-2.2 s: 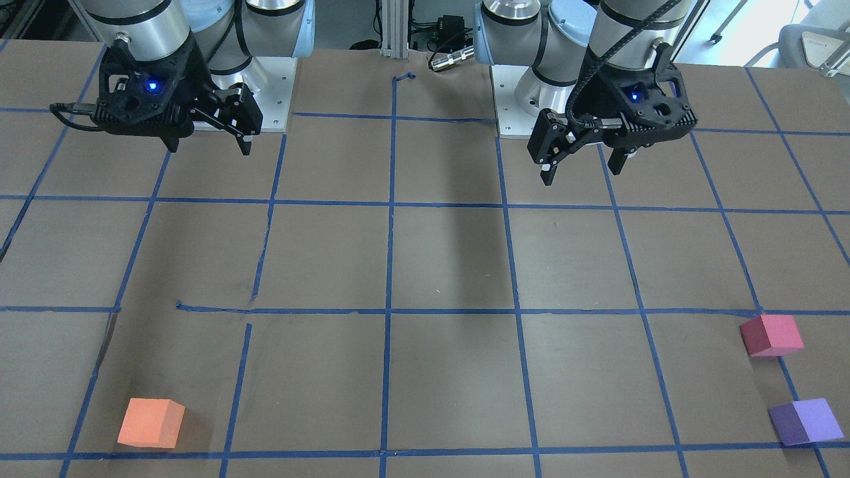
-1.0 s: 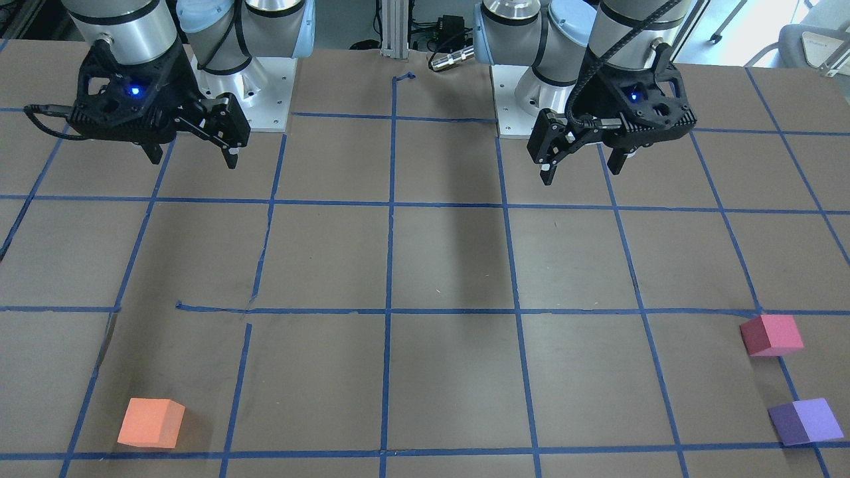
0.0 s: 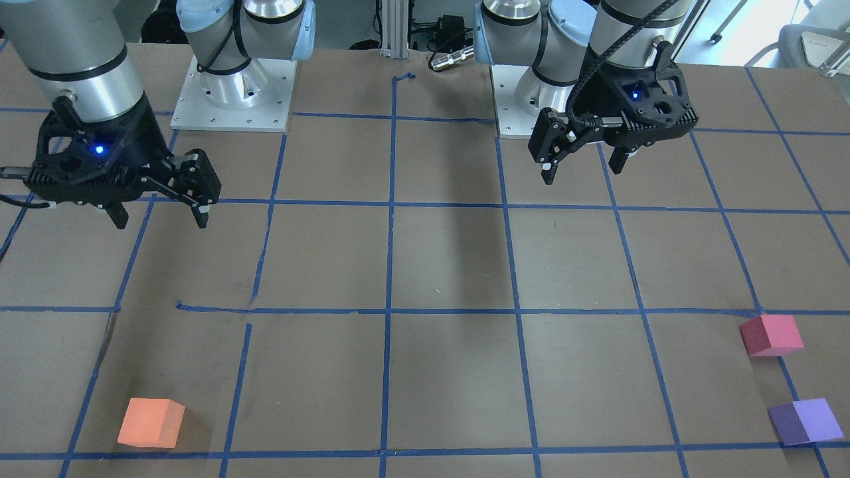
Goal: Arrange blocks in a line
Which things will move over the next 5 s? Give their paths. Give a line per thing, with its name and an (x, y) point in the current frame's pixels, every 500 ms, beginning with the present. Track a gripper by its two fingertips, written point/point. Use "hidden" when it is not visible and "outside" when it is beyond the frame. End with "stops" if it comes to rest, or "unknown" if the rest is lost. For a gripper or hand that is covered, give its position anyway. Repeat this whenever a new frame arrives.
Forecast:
orange block: (151, 424) (151, 424) (151, 424) (151, 424) (145, 434) (138, 445) (207, 433) (298, 414) (370, 398) (437, 381) (452, 378)
robot's right gripper: (191, 238)/(117, 237) (140, 340)/(68, 337) (160, 399)/(96, 398) (165, 417)/(105, 415) (170, 425)/(115, 422) (158, 444)/(122, 444) (216, 432)/(176, 431) (328, 410)/(293, 406) (392, 392)/(360, 385) (453, 378)/(423, 371) (476, 375)/(436, 366)

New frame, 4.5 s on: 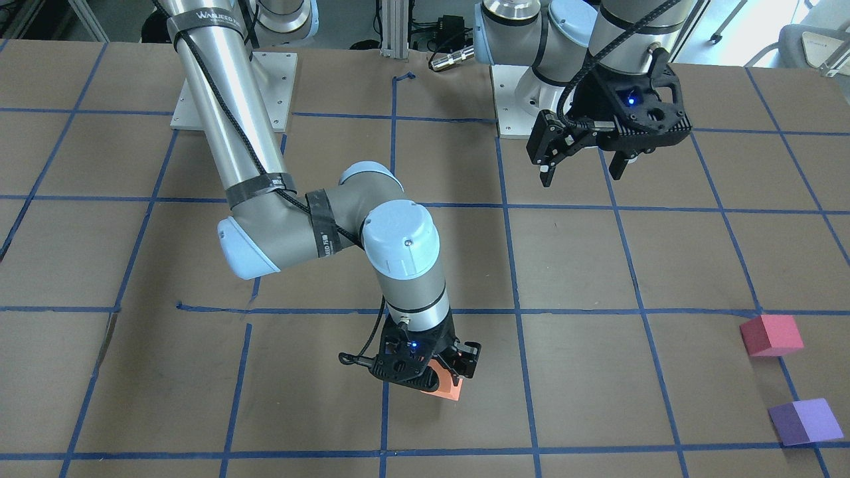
orange block: (442, 380) (453, 378) (464, 376) (471, 374) (471, 374) (471, 374) (471, 374) (471, 374) (471, 374) (494, 376) (541, 378)
robot's left gripper: (610, 177)/(547, 184) (612, 180)/(549, 187) (612, 183)/(549, 189) (601, 222)/(542, 233) (576, 289)/(527, 313) (528, 343)/(487, 373) (503, 361)/(464, 394) (499, 362)/(462, 396) (497, 361)/(460, 394) (496, 364)/(461, 394) (500, 378)/(474, 393)
robot's right gripper: (456, 377)/(426, 370) (478, 375)/(434, 365) (480, 371)/(426, 360) (410, 352)/(349, 343) (300, 285)/(231, 283) (256, 216)/(186, 218) (254, 191)/(185, 195) (250, 193)/(181, 196) (246, 200)/(175, 203) (240, 187)/(166, 190) (240, 179)/(166, 183)

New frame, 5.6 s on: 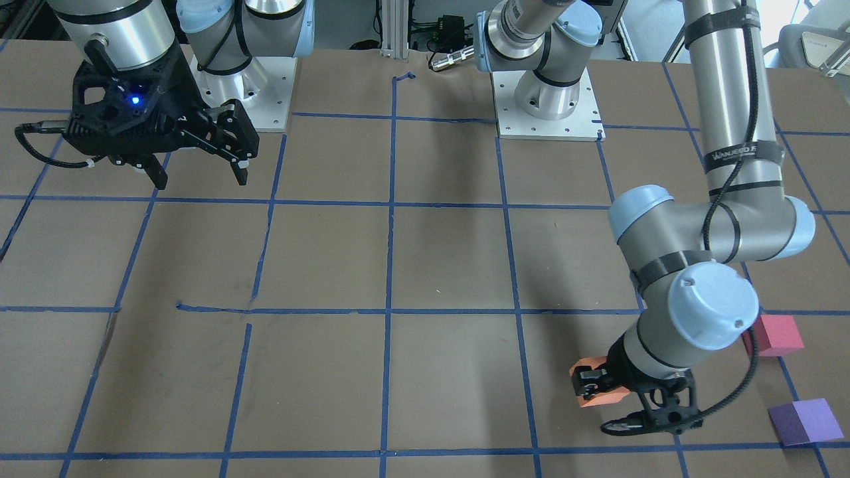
orange block: (600, 381) (699, 368) (792, 357) (812, 367) (807, 370) (802, 372) (792, 374) stops
robot's left gripper: (611, 390)/(581, 393) (728, 381)/(697, 381) (810, 367)/(779, 368) (830, 379)/(799, 378) (825, 382)/(794, 381) (818, 383)/(788, 382) (807, 385)/(778, 384) stops

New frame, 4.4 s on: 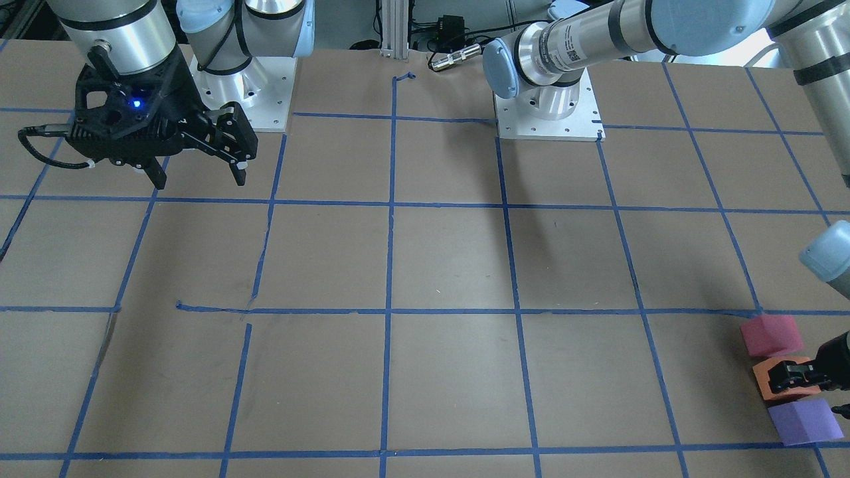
robot's left gripper: (801, 390)/(773, 388) (801, 389)/(773, 388) (802, 389)/(773, 388) (799, 388)/(767, 387) (828, 385)/(777, 384) outside/(814, 325) outside/(816, 220) (794, 196)/(730, 194) (662, 189)/(596, 189) (600, 183)/(532, 182) (605, 196)/(538, 195)
robot's right gripper: (238, 179)/(165, 182) (228, 181)/(153, 182) (222, 181)/(147, 181) (215, 182)/(139, 180) (214, 181)/(137, 180) (216, 176)/(139, 176) (240, 161)/(168, 170) (240, 157)/(167, 165) stops

